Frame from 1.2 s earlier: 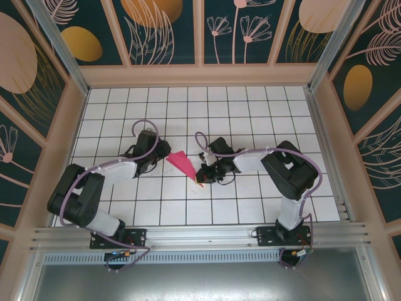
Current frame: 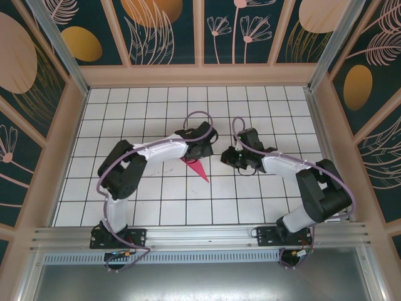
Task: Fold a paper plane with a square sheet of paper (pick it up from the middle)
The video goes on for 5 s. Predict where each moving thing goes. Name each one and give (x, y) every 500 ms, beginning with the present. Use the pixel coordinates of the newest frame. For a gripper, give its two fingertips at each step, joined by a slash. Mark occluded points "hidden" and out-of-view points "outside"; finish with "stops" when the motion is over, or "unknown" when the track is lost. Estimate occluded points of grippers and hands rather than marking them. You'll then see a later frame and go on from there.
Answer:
red folded paper: (193, 164) (194, 164) (193, 164) (191, 166) (187, 171) (181, 173) (180, 173) (180, 173) (179, 173) (178, 173) (186, 168)
robot's left gripper: (191, 154)/(205, 150) (185, 159)/(198, 156) (183, 161)/(192, 159) (183, 161)/(184, 161) (177, 166)/(178, 166) (171, 170)/(172, 170) (171, 169)/(172, 169) (171, 169)/(172, 168) (172, 169)/(172, 168) (172, 169)/(172, 168) (172, 168)/(177, 165)
robot's right gripper: (222, 159)/(223, 160) (223, 159)/(225, 159) (218, 162)/(220, 163) (205, 165)/(208, 166) (198, 166)/(202, 166) (188, 175)/(193, 175) (184, 178)/(189, 177) (179, 179)/(185, 179) (179, 180)/(185, 179) (180, 181)/(184, 180) (186, 177)/(186, 177)

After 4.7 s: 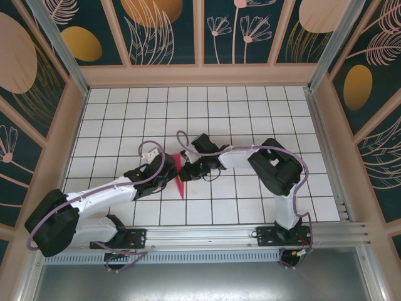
red folded paper: (178, 173) (191, 165) (204, 157) (214, 151) (210, 151) stops
robot's left gripper: (171, 169)/(172, 168) (174, 163)/(183, 158) (173, 160)/(182, 155) (173, 161)/(182, 156) (173, 162)/(182, 157) (174, 161)/(183, 156) (174, 162)/(183, 156) (174, 160)/(183, 155) (169, 157)/(183, 151) (127, 141)/(150, 131) (110, 147)/(133, 140)
robot's right gripper: (179, 180)/(181, 180) (197, 165)/(197, 165) (217, 153)/(217, 153) (215, 155)/(219, 155) (210, 157)/(216, 156) (210, 157)/(216, 156) (211, 156)/(217, 157) (208, 148)/(218, 148) (241, 119)/(257, 123) (279, 136)/(296, 141) (273, 141)/(289, 144)

